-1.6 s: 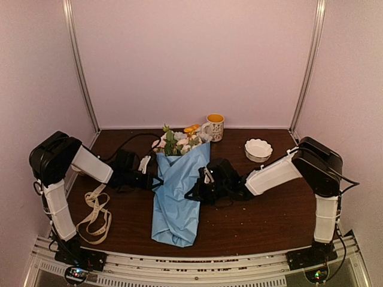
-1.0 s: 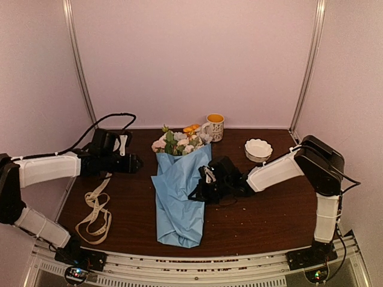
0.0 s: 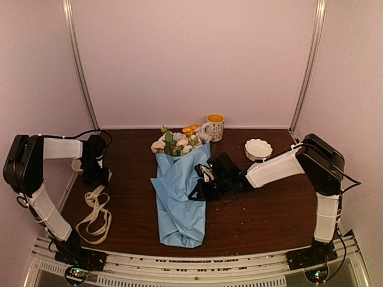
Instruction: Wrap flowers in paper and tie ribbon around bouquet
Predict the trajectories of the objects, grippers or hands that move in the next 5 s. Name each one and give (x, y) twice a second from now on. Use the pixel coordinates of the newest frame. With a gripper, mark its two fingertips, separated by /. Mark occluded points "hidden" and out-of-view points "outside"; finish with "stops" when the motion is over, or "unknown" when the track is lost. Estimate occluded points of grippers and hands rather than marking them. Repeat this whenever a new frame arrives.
cream printed ribbon: (96, 213) (87, 199) (78, 185) (68, 170) (104, 196) (137, 221) (144, 227) (149, 231) (148, 234) stops
robot's left gripper: (95, 185)/(107, 185) (107, 186)/(108, 186) (113, 147)/(114, 148) (62, 61)/(62, 61) (157, 155)/(158, 155) (208, 233)/(208, 233) (224, 245)/(224, 245) (235, 235)/(230, 254) (191, 167)/(204, 185) (148, 188)/(168, 189) (157, 195)/(170, 193)

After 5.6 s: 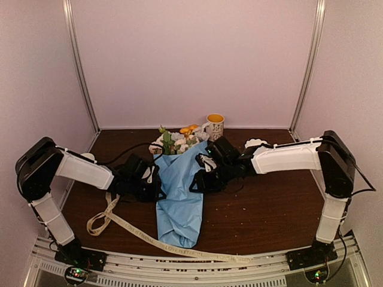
cream printed ribbon: (147, 235) (147, 235) (147, 235) (146, 235) (144, 235) (144, 235) (151, 230) (160, 224) (169, 217) (170, 209) (156, 214)
robot's left gripper: (165, 197)/(165, 197) (165, 197)/(165, 197) (164, 198)/(164, 198) (164, 197)/(164, 197) (169, 188)/(169, 188) (170, 188)/(170, 188) (169, 187)/(169, 187) (168, 187)/(168, 187) (167, 188)/(167, 188) (167, 194)/(167, 194) (167, 195)/(167, 195)
robot's right gripper: (190, 189)/(199, 190) (201, 240)/(210, 228) (200, 262)/(204, 251) (204, 254)/(204, 254) (216, 244)/(216, 244) (211, 252)/(215, 244) (203, 251)/(210, 236) (206, 239)/(206, 239) (256, 185)/(256, 185) (212, 148)/(212, 148) (178, 190)/(178, 190)

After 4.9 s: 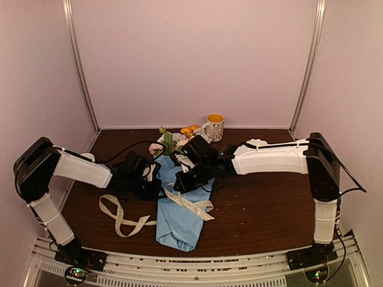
robot's left gripper: (167, 195)/(167, 195) (164, 197)/(168, 197) (143, 186)/(155, 186) (138, 216)/(149, 217) (146, 219)/(154, 220) (145, 222)/(152, 225) (127, 229)/(137, 238) (120, 232)/(130, 242) (124, 232)/(125, 232) (132, 225)/(138, 229) (110, 202)/(124, 204)
robot's right gripper: (176, 188)/(176, 188) (183, 196)/(183, 196) stops

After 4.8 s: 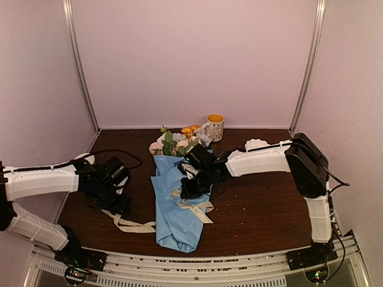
cream printed ribbon: (156, 215) (156, 215) (159, 213) (168, 208) (175, 203) stops
robot's left gripper: (117, 207)/(130, 211) (119, 206)/(127, 208) (137, 194)/(137, 195) (182, 181)/(182, 181) (184, 187)/(184, 187) (181, 185)/(181, 186) (180, 187)/(180, 187) (180, 187)/(180, 187) (178, 186)/(181, 189) (173, 174)/(180, 180) (175, 180)/(176, 180)
robot's right gripper: (182, 197)/(182, 197) (182, 197)/(182, 197) (181, 197)/(181, 197) (176, 186)/(176, 186) (174, 180)/(174, 180) (178, 177)/(184, 179) (187, 178)/(194, 181) (188, 181)/(196, 183) (190, 185)/(190, 185) stops

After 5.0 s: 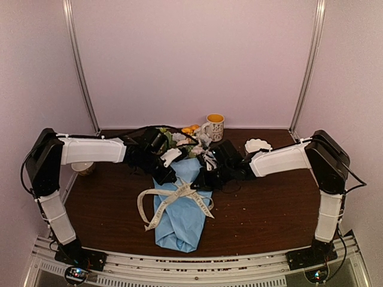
cream printed ribbon: (175, 200) (175, 196) (172, 199) (173, 200) (171, 200) (169, 200) (167, 201) (165, 202) (163, 203) stops
robot's left gripper: (175, 180)/(175, 180) (154, 181)/(154, 181) (133, 193)/(134, 193) (132, 195)/(144, 197) (145, 197)/(153, 201) (147, 199)/(147, 199) (116, 193)/(116, 193) (106, 205)/(110, 203) (162, 180)/(170, 189) (176, 197)/(179, 211) (175, 199)/(175, 200)
robot's right gripper: (192, 187)/(192, 187) (201, 183)/(201, 183) (202, 187)/(202, 187) (202, 187)/(202, 187) (202, 187)/(202, 187) (202, 188)/(202, 188) (202, 188)/(202, 188) (202, 189)/(202, 189) (202, 190)/(202, 190) (201, 190)/(201, 190) (199, 192)/(199, 192)

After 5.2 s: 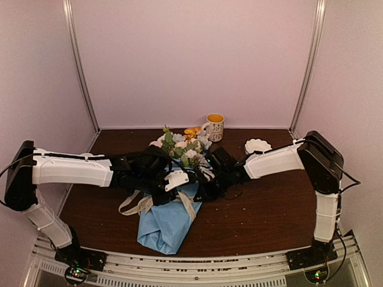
robot's right gripper: (195, 201)/(195, 201) (192, 211)/(192, 211) (198, 198)/(202, 198) (173, 209)/(175, 202) (171, 210)/(173, 202) (176, 210)/(176, 203) (180, 205)/(180, 205) (178, 198)/(178, 198) (191, 189)/(199, 185) (186, 191)/(190, 189) (190, 192)/(195, 190)

